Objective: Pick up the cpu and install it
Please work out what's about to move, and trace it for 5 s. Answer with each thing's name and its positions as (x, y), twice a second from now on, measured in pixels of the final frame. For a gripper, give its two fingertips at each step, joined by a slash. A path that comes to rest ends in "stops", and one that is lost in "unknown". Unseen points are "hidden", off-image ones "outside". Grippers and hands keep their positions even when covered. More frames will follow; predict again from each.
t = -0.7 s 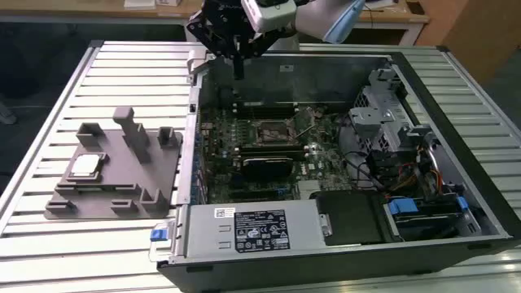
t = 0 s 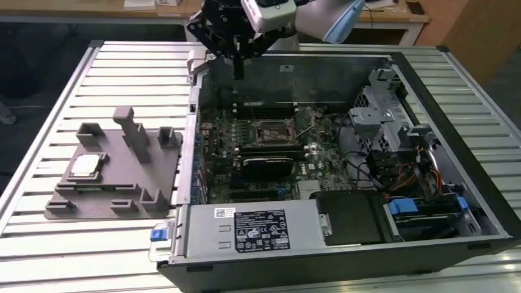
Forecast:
gripper: (240, 82)/(240, 82) (236, 82)/(236, 82) (233, 82)/(233, 82) (230, 82)/(230, 82) (227, 82)/(227, 82) (224, 82)/(223, 82) (221, 82)/(220, 82) (218, 82)/(217, 82) (215, 82)/(215, 82) (212, 82)/(212, 82) (210, 82)/(209, 82)

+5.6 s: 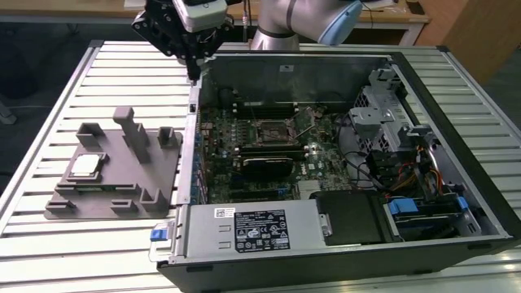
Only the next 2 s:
gripper: (198, 82)/(197, 82) (194, 82)/(193, 82) (189, 82)/(189, 82) (184, 82)/(184, 82) (179, 82)/(179, 82)

